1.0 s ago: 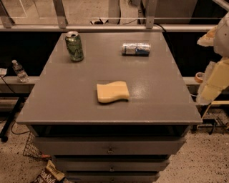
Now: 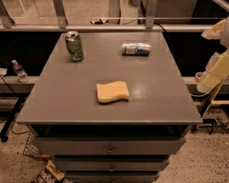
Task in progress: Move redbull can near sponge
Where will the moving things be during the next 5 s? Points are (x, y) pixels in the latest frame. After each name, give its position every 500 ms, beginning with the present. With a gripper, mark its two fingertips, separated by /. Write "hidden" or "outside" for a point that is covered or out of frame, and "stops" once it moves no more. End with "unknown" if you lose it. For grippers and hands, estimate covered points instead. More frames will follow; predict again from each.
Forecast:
silver and blue Red Bull can: (136, 49) (136, 49) (136, 49) (136, 49) (136, 49) (136, 49) (136, 49) (136, 49) (136, 49) (133, 49) (131, 46)
robot gripper with yellow fingers: (200, 90)/(203, 35) (194, 69)/(204, 21) (190, 62)/(204, 17) (175, 60)/(190, 22) (163, 56)/(179, 24) (153, 55)/(169, 25) (146, 56)/(160, 28) (139, 58)/(152, 32) (136, 59)/(147, 37) (136, 55)/(141, 43) (135, 53)/(140, 41)

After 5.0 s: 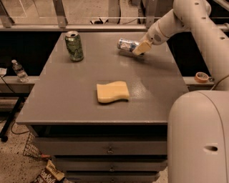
silver and blue Red Bull can: (131, 46) (131, 46) (130, 56) (130, 66) (128, 73) (128, 78) (127, 79) (126, 80) stops
yellow sponge: (113, 92) (113, 92) (113, 92) (112, 92) (112, 94) (111, 96) stops
robot gripper with yellow fingers: (135, 53)/(140, 41) (136, 54)/(140, 40) (137, 63)/(138, 48) (137, 73)/(136, 58) (136, 79)/(134, 64) (135, 85)/(133, 70) (135, 86)/(132, 71) (134, 87)/(131, 71) (133, 88)/(129, 70) (143, 92)/(137, 63) (153, 97)/(146, 56)

